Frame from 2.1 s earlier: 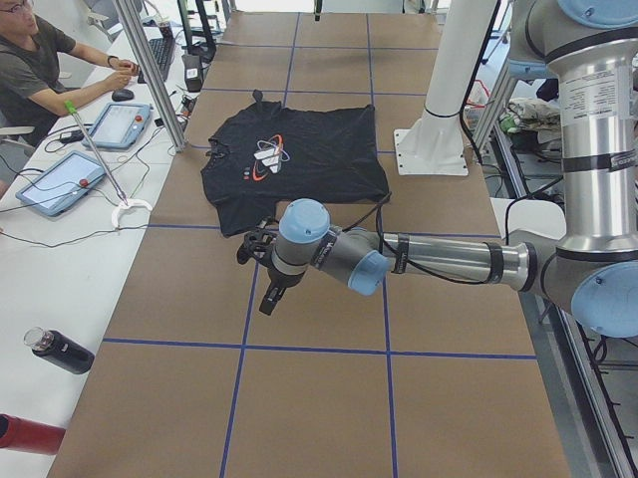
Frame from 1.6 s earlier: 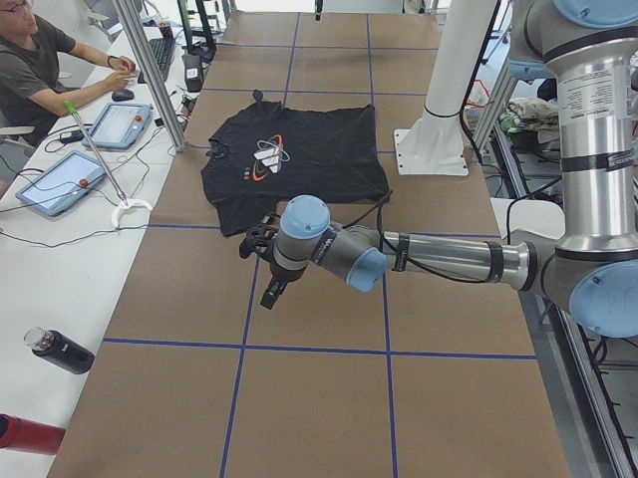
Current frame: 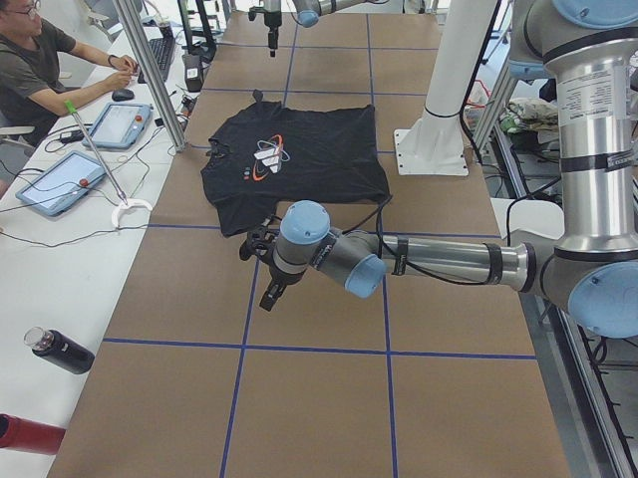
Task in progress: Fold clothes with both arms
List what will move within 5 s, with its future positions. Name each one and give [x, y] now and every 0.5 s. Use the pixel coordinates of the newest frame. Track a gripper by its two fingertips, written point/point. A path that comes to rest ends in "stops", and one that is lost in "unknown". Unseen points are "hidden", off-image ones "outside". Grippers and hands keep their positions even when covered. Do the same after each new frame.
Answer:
robot's left gripper: [267, 302]/[286, 274] [266, 299]/[285, 272] [266, 298]/[286, 271] [267, 298]/[287, 271] [267, 298]/[287, 271] [267, 298]/[287, 271] [268, 297]/[287, 270] [268, 297]/[287, 270] [267, 297]/[287, 270] [255, 282]/[274, 256] [233, 236]/[248, 211]
robot's right gripper: [265, 61]/[270, 54] [254, 74]/[263, 71] [252, 87]/[261, 83] [253, 94]/[260, 90] [255, 95]/[258, 93] [254, 92]/[255, 92] [250, 88]/[250, 88] [253, 112]/[253, 112] [254, 129]/[254, 129] [251, 131]/[257, 129] [273, 114]/[283, 111]

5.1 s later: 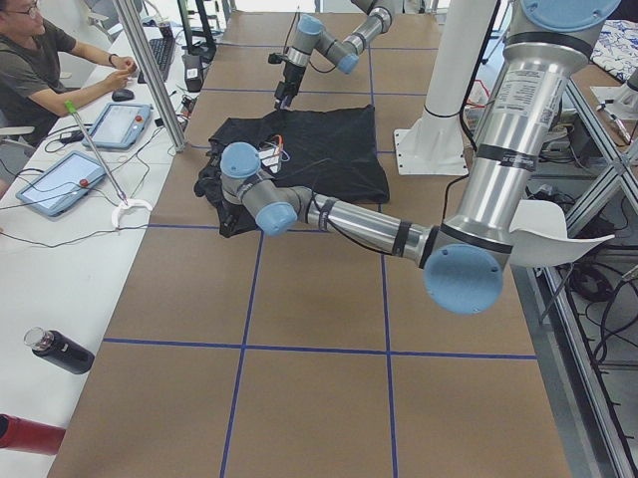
robot's left gripper: [230, 232]/[244, 207] [209, 235]/[222, 216] [214, 236]/[223, 223] [220, 238]/[226, 227] [224, 233]/[224, 233] [227, 203]/[227, 202] [242, 160]/[242, 160] [244, 153]/[244, 152] [250, 152]/[253, 140] [276, 157]/[280, 132] [279, 160]/[282, 136]
robot's right gripper: [278, 110]/[287, 107] [296, 89]/[305, 88] [300, 86]/[308, 85] [300, 87]/[308, 85] [300, 87]/[308, 86] [300, 88]/[308, 86] [299, 88]/[307, 86] [298, 88]/[306, 86] [299, 88]/[308, 87] [322, 97]/[334, 94] [358, 102]/[368, 97]

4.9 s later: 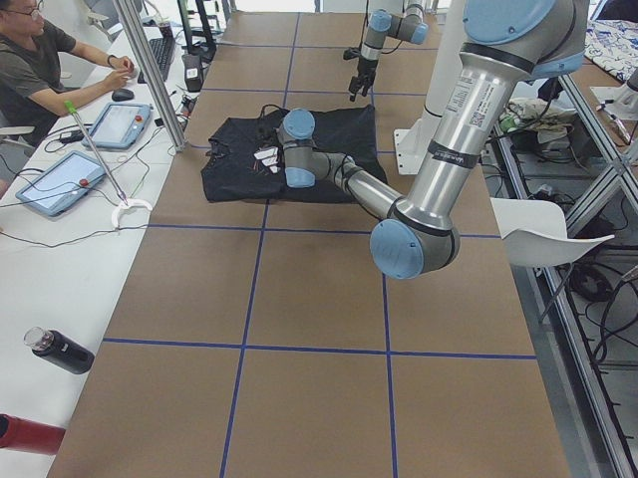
robot's left gripper: [279, 160]/[282, 135] [279, 162]/[282, 137] [279, 163]/[281, 138] [278, 163]/[281, 139] [278, 164]/[281, 140] [282, 165]/[283, 140] [309, 175]/[303, 151] [354, 180]/[343, 161] [376, 195]/[366, 178] [382, 197]/[374, 183] [382, 198]/[377, 189]
robot's right gripper: [355, 102]/[366, 97] [363, 105]/[373, 100] [363, 107]/[374, 103] [364, 109]/[374, 105] [366, 108]/[370, 107] [369, 106]/[369, 106] stops

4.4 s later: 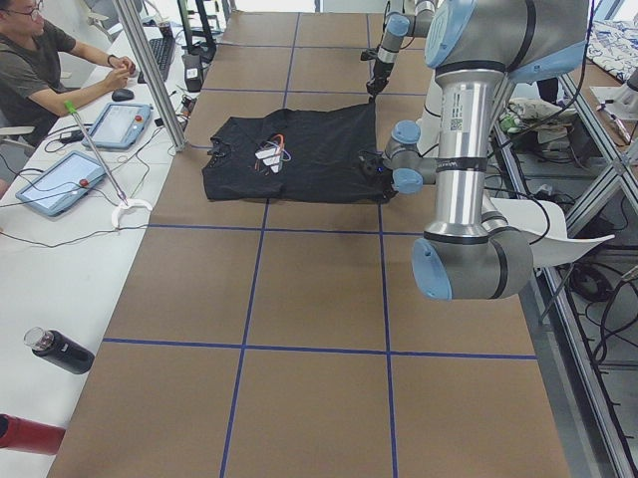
robot's left gripper: [382, 197]/[373, 182] [383, 198]/[376, 185] [382, 193]/[382, 193] [389, 182]/[389, 182] [393, 172]/[393, 172] [394, 177]/[394, 177] [389, 203]/[389, 203] [387, 203]/[386, 203] [389, 198]/[386, 194] [394, 199]/[387, 191] [404, 202]/[396, 193]
robot's right gripper: [371, 102]/[372, 102] [371, 102]/[372, 102] [371, 102]/[372, 102] [369, 100]/[369, 100] [368, 92]/[368, 92] stops

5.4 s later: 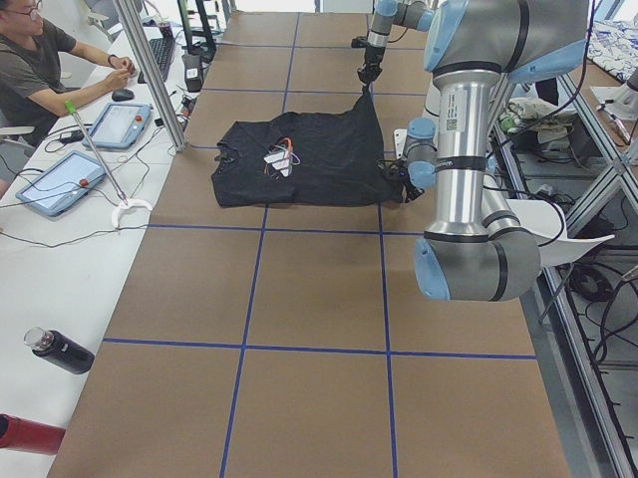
robot's left gripper: [407, 202]/[400, 194] [406, 202]/[399, 194] [399, 204]/[392, 196] [400, 203]/[394, 194] [403, 204]/[397, 196] [403, 203]/[398, 197] [402, 204]/[398, 198] [403, 205]/[397, 198] [402, 205]/[397, 199] [399, 201]/[399, 201] [399, 186]/[399, 186]

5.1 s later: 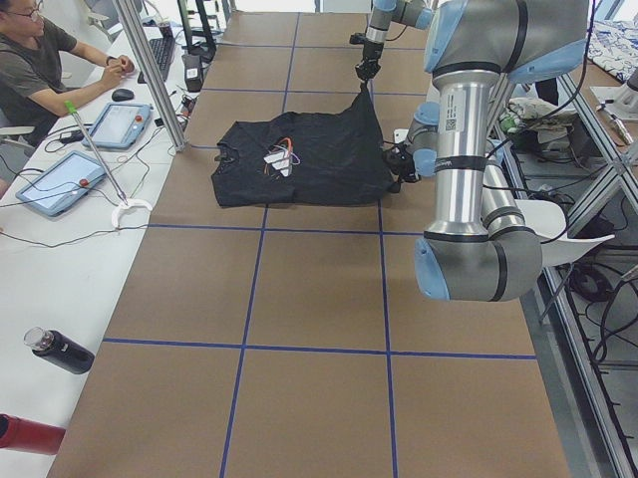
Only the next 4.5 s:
black printed T-shirt: [304, 156] [301, 154] [294, 153] [279, 155] [273, 156] [268, 156] [264, 157] stops
robot's left gripper: [400, 184]/[400, 184] [399, 164]/[399, 164] [374, 140]/[374, 140] [312, 143]/[312, 142] [273, 162]/[273, 162] [244, 176]/[244, 176] [231, 185]/[230, 184] [226, 195]/[222, 185] [222, 188]/[217, 175] [222, 188]/[217, 172]
robot's right gripper: [363, 90]/[363, 90] [362, 83]/[363, 83] [344, 67]/[344, 67] [306, 63]/[306, 63] [280, 70]/[281, 70] [257, 84]/[257, 84] [246, 92]/[247, 92] [237, 95]/[245, 95] [254, 98]/[264, 98] [285, 98]/[298, 98]

